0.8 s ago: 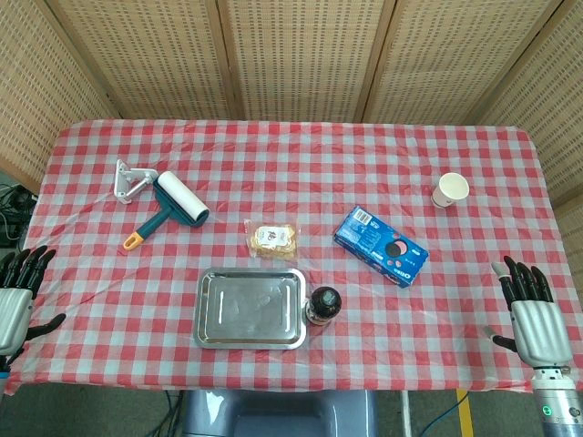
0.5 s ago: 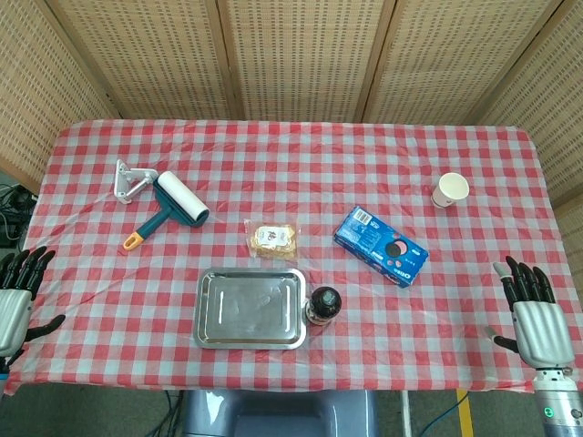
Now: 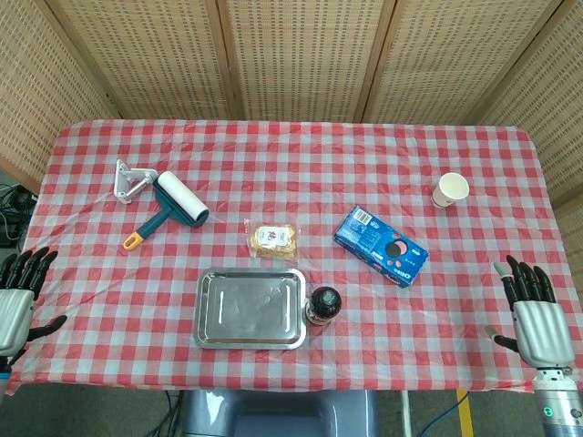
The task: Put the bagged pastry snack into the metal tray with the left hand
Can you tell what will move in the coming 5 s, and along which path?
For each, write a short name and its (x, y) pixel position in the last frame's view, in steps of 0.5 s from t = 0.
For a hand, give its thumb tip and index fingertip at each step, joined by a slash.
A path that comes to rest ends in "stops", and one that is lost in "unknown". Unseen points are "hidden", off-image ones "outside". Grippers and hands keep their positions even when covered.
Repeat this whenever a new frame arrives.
bagged pastry snack: (272, 239) (272, 239) (272, 239) (272, 239) (272, 239) (272, 239) (272, 239) (277, 236) (272, 241) (249, 262) (234, 290)
left robot hand: (66, 318)/(56, 252) (67, 319)/(57, 253) (107, 294)/(109, 230) (161, 267)/(173, 208) (206, 251)/(223, 196) (243, 257)/(262, 204) (259, 256)/(279, 209) (268, 251)/(284, 216) (261, 256)/(276, 224) (235, 277)/(251, 245) (221, 304)/(236, 272)

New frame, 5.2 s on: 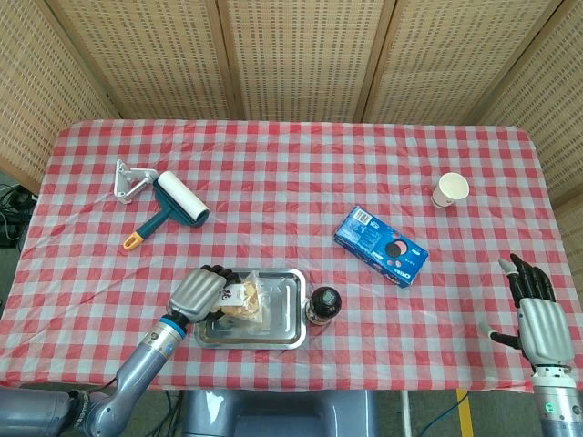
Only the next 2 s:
bagged pastry snack: (237, 297) (244, 310) stops
left robot hand: (224, 311)/(238, 279) (233, 321)/(249, 267) (221, 311)/(240, 261) (166, 290)/(178, 235) (105, 303)/(106, 242)

